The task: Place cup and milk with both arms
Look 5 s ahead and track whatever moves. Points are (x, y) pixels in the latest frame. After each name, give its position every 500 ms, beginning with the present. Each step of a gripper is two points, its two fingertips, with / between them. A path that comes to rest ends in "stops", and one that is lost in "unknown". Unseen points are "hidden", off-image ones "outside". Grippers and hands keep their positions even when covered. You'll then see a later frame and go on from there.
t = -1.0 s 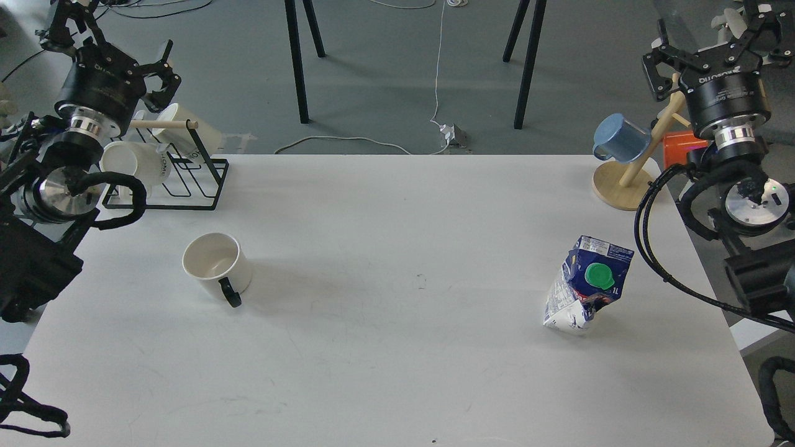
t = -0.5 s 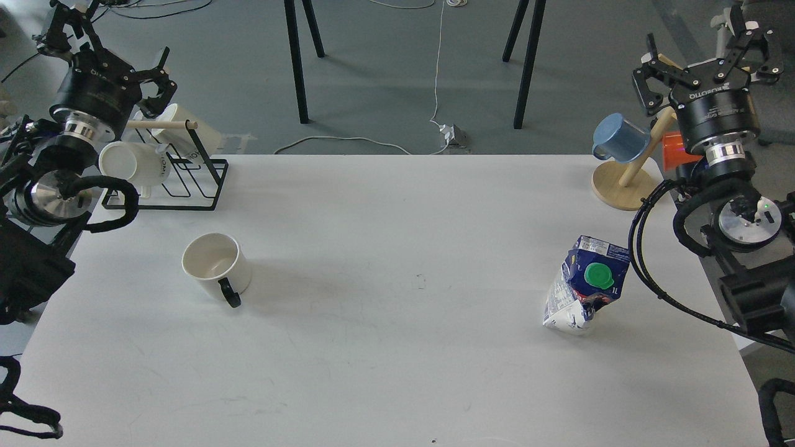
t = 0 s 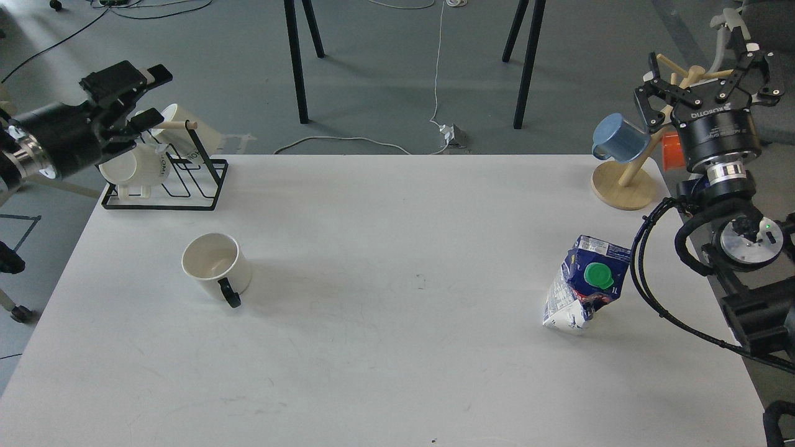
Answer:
white mug with black handle: (217, 267) (217, 267) (219, 267) (315, 236) (416, 268) (405, 284) stops
blue milk carton with green cap: (586, 283) (586, 283) (586, 283) (586, 283) (586, 283) (586, 283) (586, 283) (586, 283) (586, 283) (583, 283) (554, 280)
robot's left gripper: (157, 74)/(150, 114) (204, 218)/(172, 209) (193, 249)/(188, 247) (254, 208)/(252, 207) (408, 242)/(405, 239) (408, 255)/(377, 228) (321, 36)/(315, 80) outside/(187, 31) outside/(182, 31) outside/(169, 31) outside/(168, 36)
robot's right gripper: (727, 31)/(651, 53) (735, 38)/(658, 61) (733, 36)/(655, 60) (735, 39)/(657, 63) (766, 30)/(684, 55) (761, 40)/(681, 64) (774, 147)/(696, 164) (705, 315)/(642, 325) (620, 311)/(566, 326) (595, 296)/(564, 303) (566, 297)/(559, 299)

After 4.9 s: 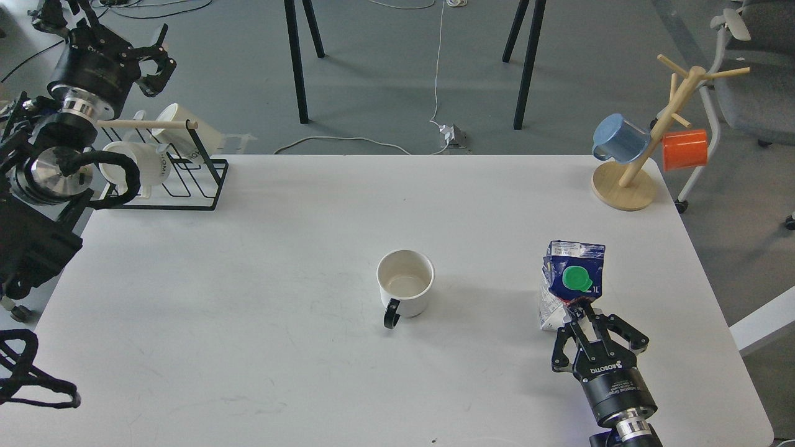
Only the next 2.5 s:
blue milk carton with green cap: (570, 283) (487, 268) (465, 274) (475, 274) stops
robot's left gripper: outside/(167, 35) outside/(164, 45) (104, 13)/(163, 58) (103, 19)/(162, 64) (101, 26)/(159, 69) (113, 28)/(174, 69)
robot's right gripper: (573, 298)/(566, 300) (497, 279)/(491, 282) (475, 285)/(464, 290) (495, 283)/(449, 305) (510, 309)/(460, 333) (697, 180)/(630, 213)

